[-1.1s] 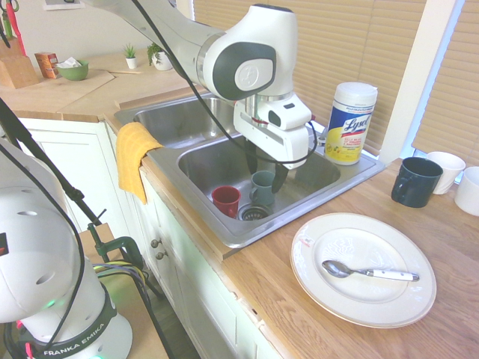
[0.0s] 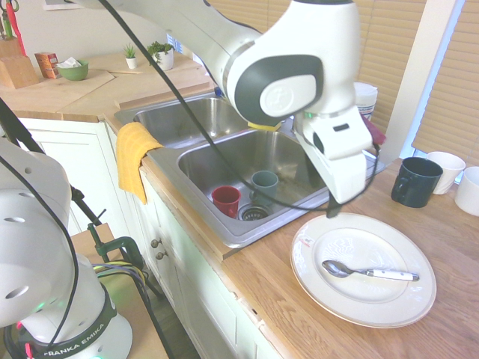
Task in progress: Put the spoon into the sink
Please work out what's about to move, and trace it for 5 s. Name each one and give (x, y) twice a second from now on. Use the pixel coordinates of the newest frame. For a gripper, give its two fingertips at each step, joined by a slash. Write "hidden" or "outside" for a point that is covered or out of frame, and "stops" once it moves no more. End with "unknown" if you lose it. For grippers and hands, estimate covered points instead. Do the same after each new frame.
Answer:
white-handled metal spoon: (370, 271) (370, 271) (370, 271) (370, 271) (370, 269) (368, 262) (359, 234) (350, 204) (340, 175) (296, 158) (253, 141)
gripper: (335, 214)/(319, 186) (362, 250)/(350, 216) (381, 272)/(371, 235) (383, 275)/(374, 239) (382, 270)/(376, 246) (379, 266)/(376, 254) (379, 261)/(379, 261) (391, 251)/(391, 250) (361, 177)/(361, 177) (295, 130)/(295, 129) (263, 133)/(263, 133)

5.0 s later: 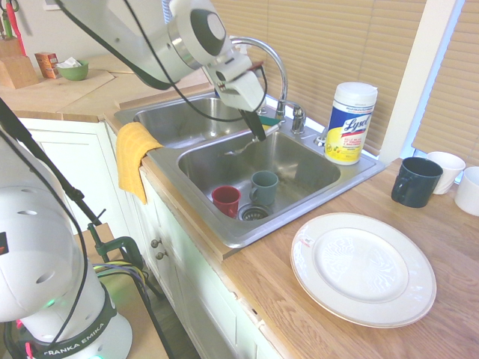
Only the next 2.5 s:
white-handled metal spoon: (253, 141) (266, 171) (274, 192) hidden hidden hidden
gripper: (263, 133)/(263, 133) (272, 166)/(272, 166) (286, 188)/(286, 188) (279, 200)/(279, 200) (282, 213)/(282, 213) (278, 215)/(278, 215)

